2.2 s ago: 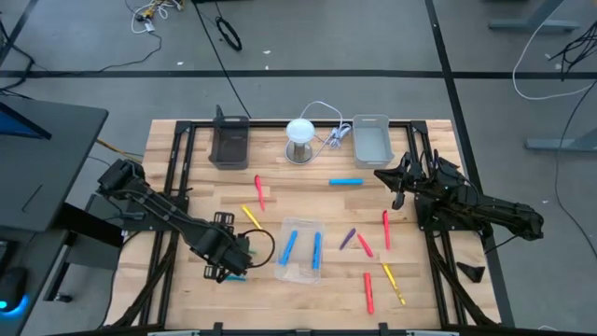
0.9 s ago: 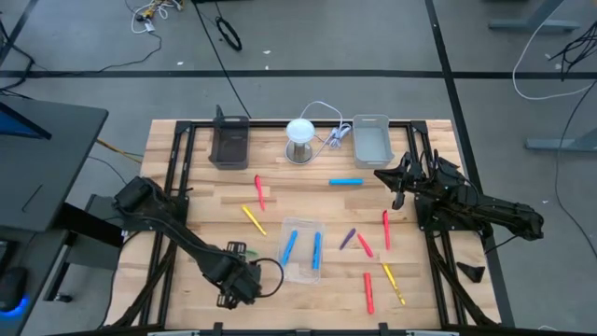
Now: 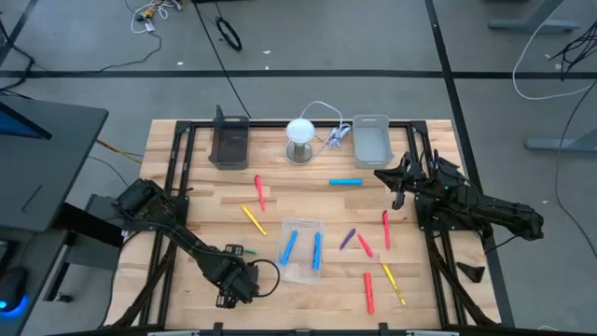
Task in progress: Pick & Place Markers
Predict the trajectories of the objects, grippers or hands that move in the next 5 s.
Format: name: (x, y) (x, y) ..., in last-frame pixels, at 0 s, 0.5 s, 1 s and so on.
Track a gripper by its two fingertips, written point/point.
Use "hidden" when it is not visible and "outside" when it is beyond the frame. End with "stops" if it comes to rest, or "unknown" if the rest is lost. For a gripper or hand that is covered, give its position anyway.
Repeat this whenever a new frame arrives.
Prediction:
robot's left gripper: (237, 271)/(235, 286) (239, 271)/(237, 285) (242, 268)/(240, 282) (241, 273)/(241, 279) (242, 274)/(241, 276) (242, 270)/(242, 272) (257, 258)/(256, 260) (270, 229)/(269, 231) (281, 196)/(280, 197) (303, 178)/(302, 178) (308, 159)/(307, 160)
robot's right gripper: (374, 173)/(374, 171) (374, 173)/(374, 171) (374, 173)/(374, 171) (374, 173)/(374, 171) (374, 173)/(374, 171) (374, 172)/(375, 170) (375, 172)/(375, 170) (375, 183)/(373, 181) (376, 180)/(373, 180) (371, 168)/(367, 165) (339, 159)/(337, 155)

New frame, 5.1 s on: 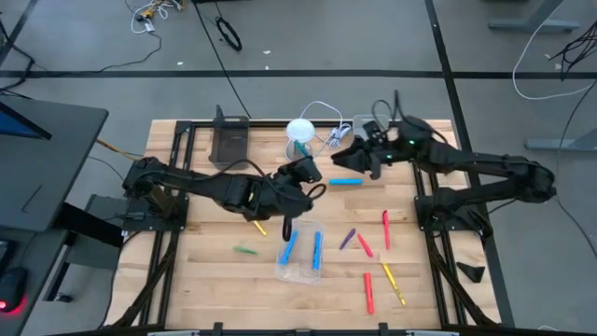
teal marker: (304, 152) (312, 151) (314, 153) (314, 153) (313, 150) (318, 142) (337, 126) (360, 117) (370, 105) hidden hidden
robot's left gripper: (310, 157)/(309, 157) (317, 157)/(316, 157) (319, 158)/(318, 159) (320, 159)/(319, 160) (320, 156)/(316, 158) (310, 147)/(307, 153) (294, 171)/(294, 181) (283, 179)/(284, 189) stops
robot's right gripper: (333, 162)/(331, 157) (325, 165)/(323, 162) (322, 170)/(319, 166) (321, 168)/(320, 166) (320, 164)/(319, 164) (322, 153)/(321, 152) (336, 138)/(336, 137) (366, 125)/(366, 125) (375, 118)/(375, 118) (374, 118)/(374, 118) (377, 122)/(378, 122)

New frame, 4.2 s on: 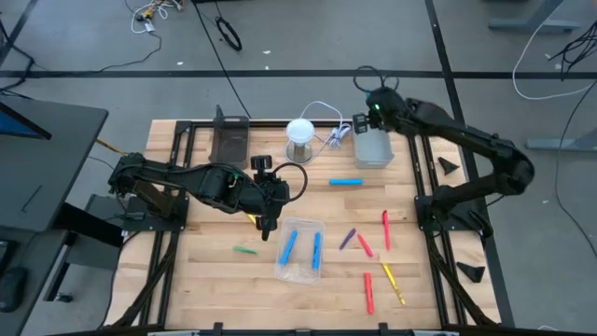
teal marker: (369, 98) hidden hidden hidden hidden (361, 144) (361, 144) hidden (361, 144) stops
robot's left gripper: (283, 182)/(284, 193) (283, 182)/(284, 192) (283, 182)/(284, 192) (283, 182)/(284, 192) (283, 182)/(284, 192) (284, 181)/(284, 192) (284, 181)/(284, 192) (284, 184)/(284, 194) (284, 184)/(284, 194) (284, 190)/(285, 201) (262, 202)/(262, 218)
robot's right gripper: (371, 115)/(372, 115) (378, 119)/(379, 119) (371, 128)/(372, 128) (366, 141)/(366, 141) (361, 147)/(363, 147) (358, 144)/(366, 143) (359, 133)/(369, 131) (342, 139)/(351, 133) (320, 174)/(324, 163) (318, 198)/(319, 185) (318, 199)/(319, 185)

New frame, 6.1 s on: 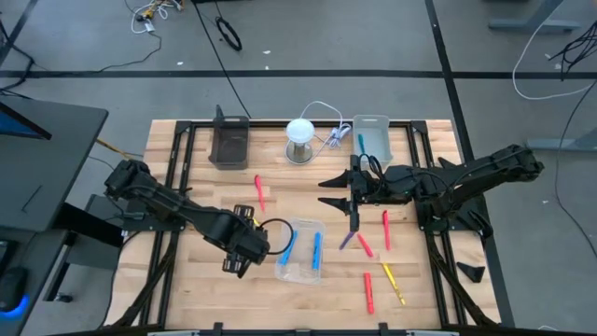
green marker: hidden hidden hidden hidden hidden hidden hidden hidden hidden (275, 191) (291, 189)
robot's left gripper: (249, 232)/(246, 248) (252, 240)/(249, 256) (252, 243)/(250, 258) (250, 246)/(248, 261) (250, 247)/(248, 258) (247, 250)/(247, 252) (249, 236)/(248, 238) (261, 215)/(261, 217) (270, 201)/(269, 202) (280, 194)/(279, 194) (299, 190)/(297, 190)
robot's right gripper: (318, 199)/(319, 185) (319, 200)/(319, 186) (319, 200)/(320, 187) (319, 201)/(320, 187) (319, 201)/(320, 188) (319, 201)/(320, 188) (319, 201)/(320, 188) (319, 200)/(320, 188) (318, 189)/(321, 182) (317, 197)/(318, 192) (315, 205)/(315, 200)

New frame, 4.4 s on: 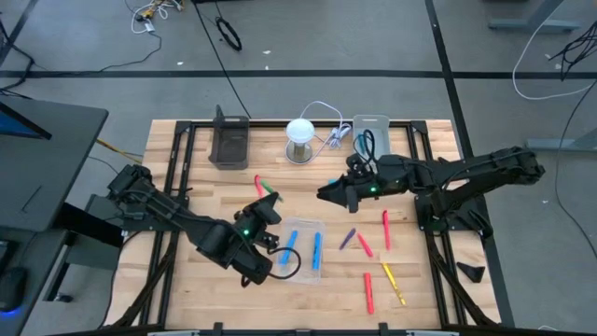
green marker: (271, 191) (290, 189) (296, 189) (301, 189) (303, 189) (303, 191) (302, 192) (303, 192) (304, 191) (305, 191) (305, 186)
robot's left gripper: (277, 193)/(276, 193) (295, 192)/(294, 192) (307, 191)/(306, 191) (309, 192)/(308, 192) (309, 192)/(308, 192) (309, 189)/(305, 191) (305, 193)/(302, 195) (305, 194)/(303, 196) (307, 184)/(305, 186) stops
robot's right gripper: (317, 195)/(318, 191) (317, 202)/(317, 197) (310, 202)/(310, 198) (306, 207)/(306, 203) (307, 207)/(306, 206) (306, 206)/(306, 205) (310, 204)/(309, 203) (311, 206)/(310, 205) (311, 207)/(311, 207) stops

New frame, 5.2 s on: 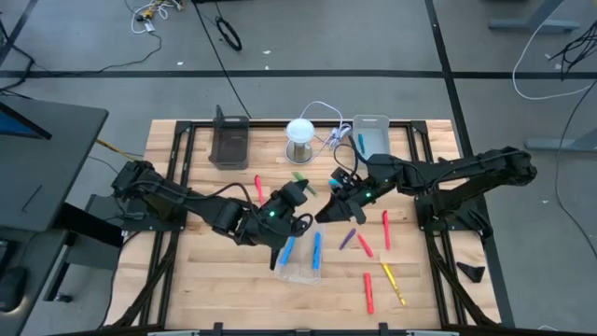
green marker: (305, 184) (306, 200) (306, 202) (305, 202) (305, 201) (304, 201) (315, 177) hidden hidden hidden hidden
robot's left gripper: (307, 183)/(305, 184) (307, 195)/(306, 196) (308, 198)/(307, 199) (309, 199)/(307, 200) (307, 197)/(306, 198) (308, 197)/(306, 199) (304, 196)/(302, 201) (296, 190)/(295, 196) stops
robot's right gripper: (316, 219)/(315, 217) (315, 216)/(314, 211) (312, 212)/(310, 208) (310, 211)/(308, 208) (308, 216)/(306, 214) (306, 212)/(305, 212) (314, 188)/(315, 187) (356, 155)/(357, 154) (385, 144)/(386, 143) (379, 132)/(380, 132) (379, 114)/(380, 113)

